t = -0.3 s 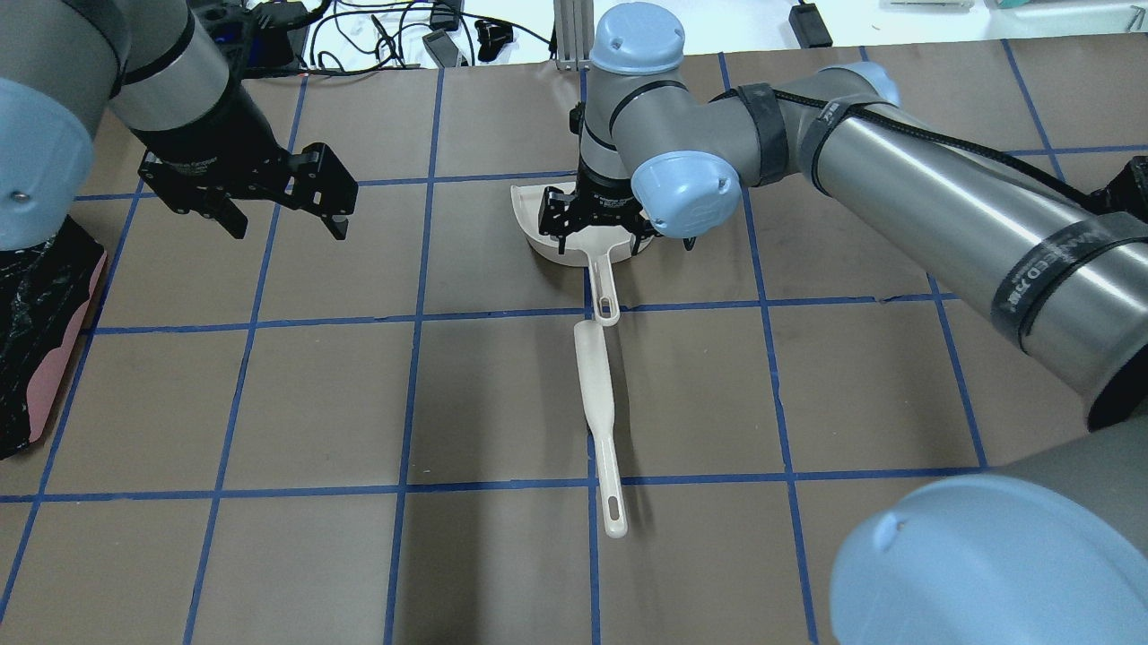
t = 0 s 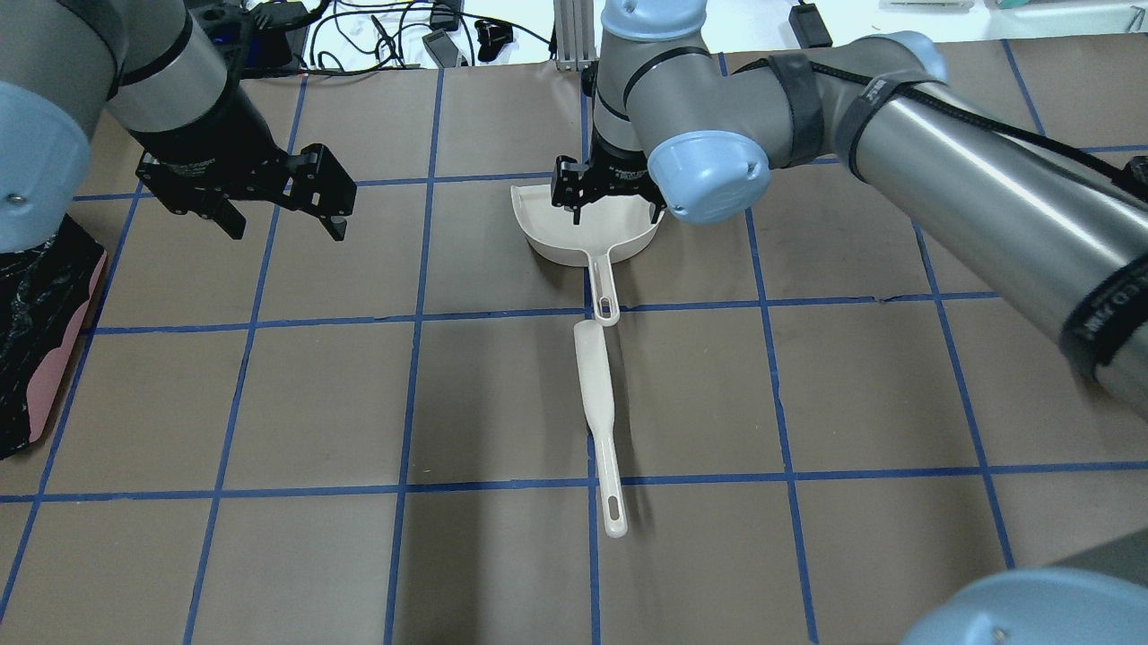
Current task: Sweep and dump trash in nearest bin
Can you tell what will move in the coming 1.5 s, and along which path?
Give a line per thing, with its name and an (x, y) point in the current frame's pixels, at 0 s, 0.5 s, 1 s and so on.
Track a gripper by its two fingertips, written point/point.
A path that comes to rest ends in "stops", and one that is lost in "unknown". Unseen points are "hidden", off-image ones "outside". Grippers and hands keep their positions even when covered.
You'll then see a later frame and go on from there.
robot's right gripper: (584, 225)/(654, 223) (654, 194)/(738, 192) (740, 157)/(833, 157) (736, 150)/(830, 152)

